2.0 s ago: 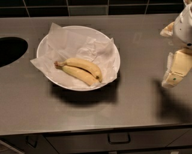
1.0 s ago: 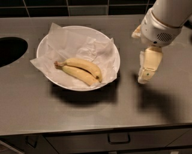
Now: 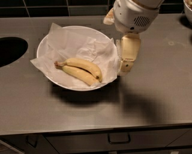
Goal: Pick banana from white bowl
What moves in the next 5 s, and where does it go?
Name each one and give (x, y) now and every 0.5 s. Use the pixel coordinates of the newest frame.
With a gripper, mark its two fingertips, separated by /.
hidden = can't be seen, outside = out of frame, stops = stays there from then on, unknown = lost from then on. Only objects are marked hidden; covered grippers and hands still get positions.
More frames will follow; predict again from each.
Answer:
robot gripper: (121, 74)/(105, 22) (108, 70)/(90, 24) (101, 69)/(86, 25) (95, 70)/(91, 32) (92, 71)/(91, 36) (89, 72)/(90, 40) (86, 69)/(88, 46) (84, 66)/(87, 50) (81, 69)/(86, 48) stops

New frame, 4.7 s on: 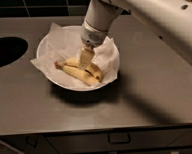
robot gripper: (81, 69)/(86, 48) (83, 70)/(87, 50) (84, 71)/(88, 51) (84, 72)/(89, 52) (85, 73)/(89, 53) (85, 73)/(88, 55) (84, 71)/(87, 57) stops

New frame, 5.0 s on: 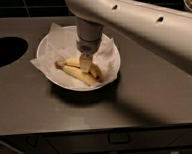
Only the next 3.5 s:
curved yellow banana: (82, 65) (82, 65) (83, 64) (83, 64) (83, 64) (83, 63) (84, 63) (86, 55)
robot gripper: (85, 72)/(86, 58) (85, 72)/(87, 59) (87, 71)/(88, 59) (87, 71)/(88, 59) (86, 72)/(88, 59) (87, 70)/(89, 58) (87, 69)/(90, 56) (90, 61)/(93, 49)

